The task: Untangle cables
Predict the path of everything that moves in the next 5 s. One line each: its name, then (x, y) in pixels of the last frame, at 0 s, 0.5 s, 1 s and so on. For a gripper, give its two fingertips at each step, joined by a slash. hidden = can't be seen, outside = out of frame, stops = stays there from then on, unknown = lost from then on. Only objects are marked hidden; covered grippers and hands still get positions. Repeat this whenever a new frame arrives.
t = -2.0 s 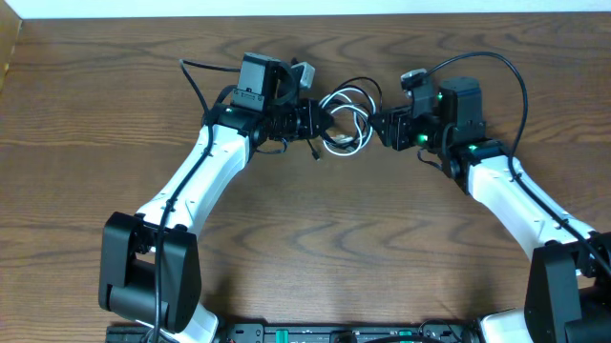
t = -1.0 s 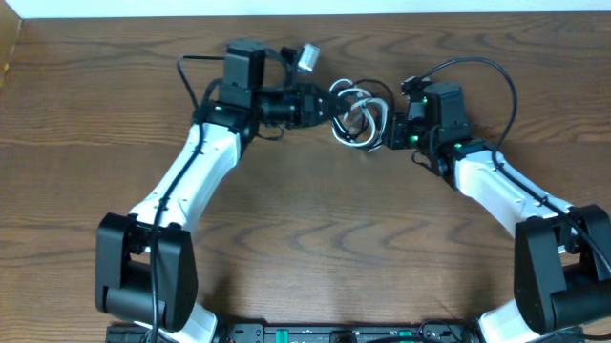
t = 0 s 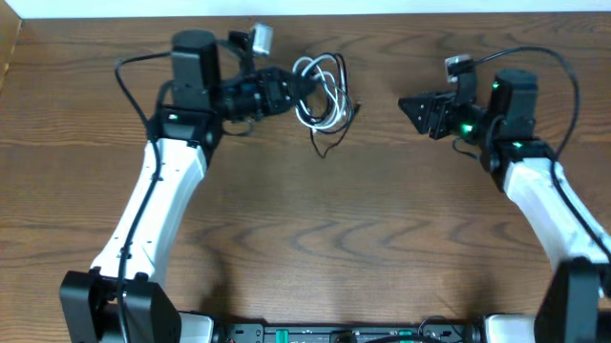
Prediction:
white cable: (320, 92) (328, 96) (336, 100) (346, 102) (357, 105) (359, 105) (351, 99) (345, 111) (341, 129) (336, 125) (335, 126)
long black cable: (327, 103) (333, 102) (340, 101) (350, 103) (360, 105) (367, 107) (367, 111) (361, 123) (353, 136) stops
short black cable: (326, 97) (332, 100) (339, 103) (343, 102) (348, 101) (347, 99) (338, 96) (336, 102) (337, 110) (336, 109) (339, 115)
robot's left gripper: (316, 86)/(317, 86) (333, 91)/(334, 91) (332, 91)/(333, 90) (336, 94)/(338, 94) (340, 93)/(342, 93) (336, 93)/(337, 93) (335, 93)/(336, 93) (304, 74)/(305, 74) (325, 82)/(326, 81) (320, 83)/(320, 81) (319, 83)/(320, 82)
robot's right gripper: (399, 100)/(414, 96) (361, 108)/(373, 105) (343, 115)/(355, 115) (345, 126)/(355, 127) (378, 135)/(389, 138) (430, 138)/(443, 143) (467, 146)/(480, 155) (456, 118)/(479, 123) (377, 105)/(393, 100) (332, 128)/(342, 106) (326, 127)/(327, 121)

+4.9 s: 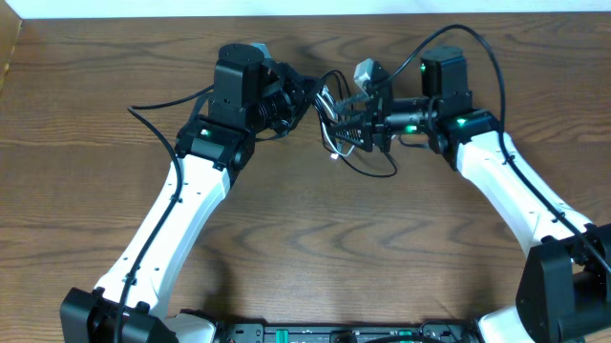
white cable: (334, 124) (339, 133) (345, 141) (351, 150) (351, 152) (351, 152) (355, 149) (359, 144) (369, 140) stops
long black cable: (351, 131) (357, 143) (362, 154) (366, 158) (367, 158) (367, 158) (368, 157) (368, 156) (372, 153) stops
short black cable: (337, 111) (346, 127) (355, 142) (363, 153) (362, 155) (363, 155) (362, 154) (360, 152) stops
robot's left gripper: (320, 83)/(320, 82) (287, 126)/(315, 96) (278, 119)/(316, 100) (304, 112)/(337, 119) (297, 118)/(323, 129) (315, 129)/(335, 142) (318, 116)/(337, 125) (329, 117)/(350, 123) (327, 117)/(348, 121) (349, 122)/(369, 128) (358, 134)/(381, 138)
robot's right gripper: (328, 130)/(332, 114) (342, 112)/(342, 112) (347, 121)/(347, 121) (347, 133)/(347, 133) (347, 135)/(347, 135) (346, 138)/(346, 138) (347, 151)/(347, 151) (342, 138)/(342, 138) (376, 124)/(376, 124) (381, 124)/(381, 124) (381, 124)/(381, 124)

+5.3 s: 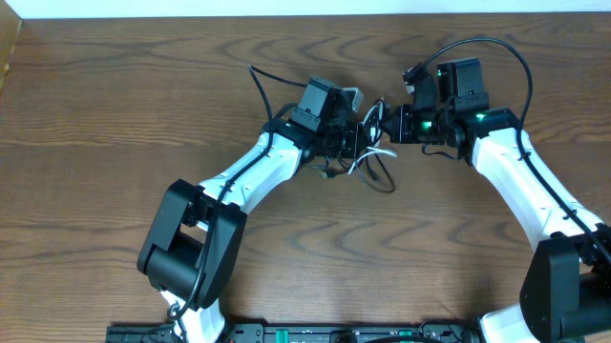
white cable: (372, 137) (308, 114) (317, 101) (332, 122) (335, 125) (322, 128) (318, 129) (317, 130) (347, 121) (350, 121) (329, 120)
long black cable: (372, 152) (326, 108) (320, 106) (340, 131) (344, 134) (338, 134) (335, 133) (333, 134) (346, 119) (359, 122) (361, 137)
short black cable: (361, 147) (313, 109) (330, 93) (341, 118) (344, 121) (334, 121) (331, 121) (330, 122) (356, 105) (348, 118) (320, 129)
robot's left gripper: (366, 142)/(368, 142) (313, 94)/(314, 94) (318, 72)/(319, 72) (348, 101)/(350, 101) (351, 103)/(352, 103) (339, 102)/(340, 103) (334, 100)/(336, 100) (336, 101)/(338, 101) (304, 100)/(305, 99) (299, 98)/(300, 98) (299, 98)/(300, 97)
robot's right gripper: (381, 125)/(381, 125) (425, 137)/(425, 137) (399, 107)/(413, 104) (378, 92)/(388, 77) (373, 92)/(379, 78) (365, 76)/(378, 70) (343, 97)/(357, 94) (334, 96)/(342, 95) (394, 79)/(394, 79) (490, 101)/(490, 101) (500, 136)/(504, 139)

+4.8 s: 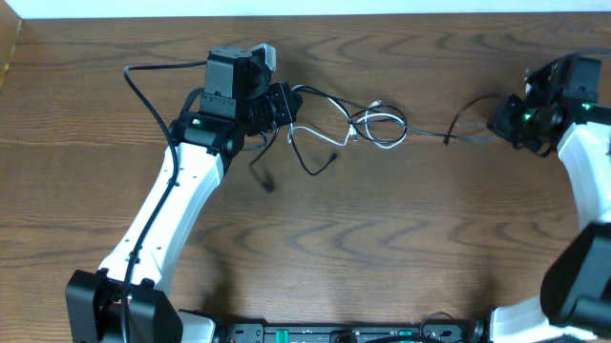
white cable: (348, 122) (306, 118) (305, 110) (312, 111) (311, 117) (312, 109) (315, 107) (336, 113) (334, 104) (347, 125) (343, 127)
long black cable: (365, 125) (356, 151) (349, 160) (361, 163) (361, 164) (359, 158) (361, 149) (355, 114) (347, 136) (347, 152) (344, 164)
short black cable: (341, 129) (297, 129) (304, 126) (321, 123) (322, 124) (327, 115) (307, 107) (321, 113) (348, 109) (368, 131) (355, 134)
robot's left gripper: (299, 98)/(300, 98) (310, 89)/(312, 89) (328, 72)/(329, 72) (329, 63)/(330, 62) (331, 62)/(331, 60) (337, 37)/(337, 35) (294, 60)/(295, 58) (258, 104)/(259, 103) (263, 114)/(264, 113) (263, 114)/(265, 113) (270, 108)/(272, 108)
robot's right gripper: (492, 123)/(492, 123) (474, 122)/(492, 130) (388, 110)/(401, 103) (336, 118)/(349, 106) (318, 110)/(331, 99) (305, 116)/(314, 109) (334, 107)/(334, 107) (396, 55)/(396, 55) (496, 58)/(496, 58) (528, 119)/(528, 119) (511, 123)/(532, 134)

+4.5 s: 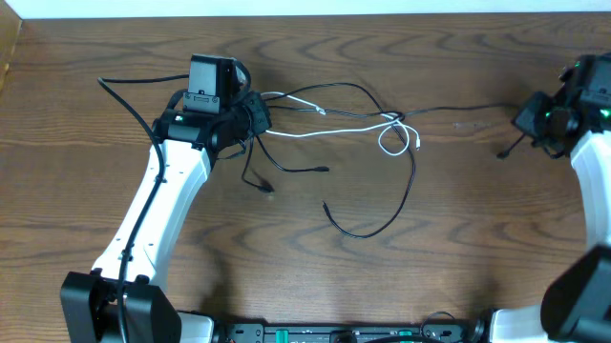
white cable: (347, 125) (343, 127) (338, 129) (334, 129) (333, 125) (333, 122) (330, 122) (326, 125) (323, 128) (323, 128) (328, 127)
long black cable: (347, 152) (344, 164) (341, 175) (339, 181) (340, 176) (341, 171) (336, 154) (329, 128) (321, 104) (313, 87) (311, 69)
short black cable: (368, 131) (355, 134) (342, 138) (335, 139) (339, 135) (342, 130) stops
robot's left gripper: (263, 114)/(265, 113) (270, 108)/(272, 108) (330, 93)/(344, 98) (295, 112)/(313, 111) (287, 113)/(315, 109) (306, 107)/(310, 107) (310, 46)/(312, 47) outside outside outside outside
robot's right gripper: (528, 119)/(528, 119) (511, 123)/(532, 134) (455, 85)/(469, 86) (416, 92)/(434, 91) (406, 96)/(429, 96) (407, 97)/(431, 98) (406, 97)/(433, 97) (379, 100)/(401, 90) (336, 112)/(357, 88) (298, 111)/(316, 88) (309, 73)/(309, 73)

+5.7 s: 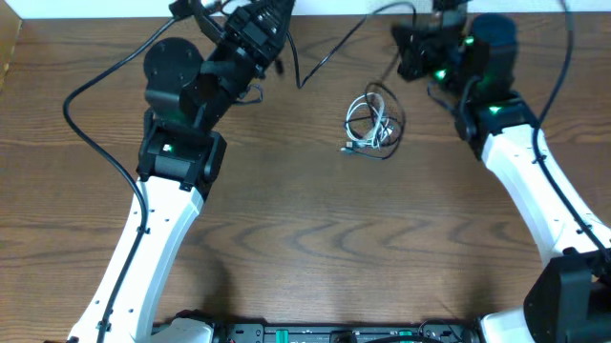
long black cable: (344, 48) (325, 50) (334, 44) (380, 50) (455, 61) (500, 94) (486, 137) (473, 162) (473, 162) (485, 144) (523, 117)
robot's left gripper: outside (293, 28)/(294, 27) (293, 31)/(294, 30) (297, 41)/(299, 41) (374, 52)/(376, 52) (454, 132)/(464, 136) (399, 135)/(424, 139) (327, 100)/(357, 102) (274, 92)/(304, 88) stops
robot's right gripper: (393, 35)/(393, 35) (366, 19)/(366, 19) outside (382, 13)/(382, 13) (524, 20)/(524, 20) (542, 60)/(542, 60) (525, 79)/(528, 79) (460, 100)/(469, 99) (398, 162)/(406, 158) (405, 151)/(405, 151) outside

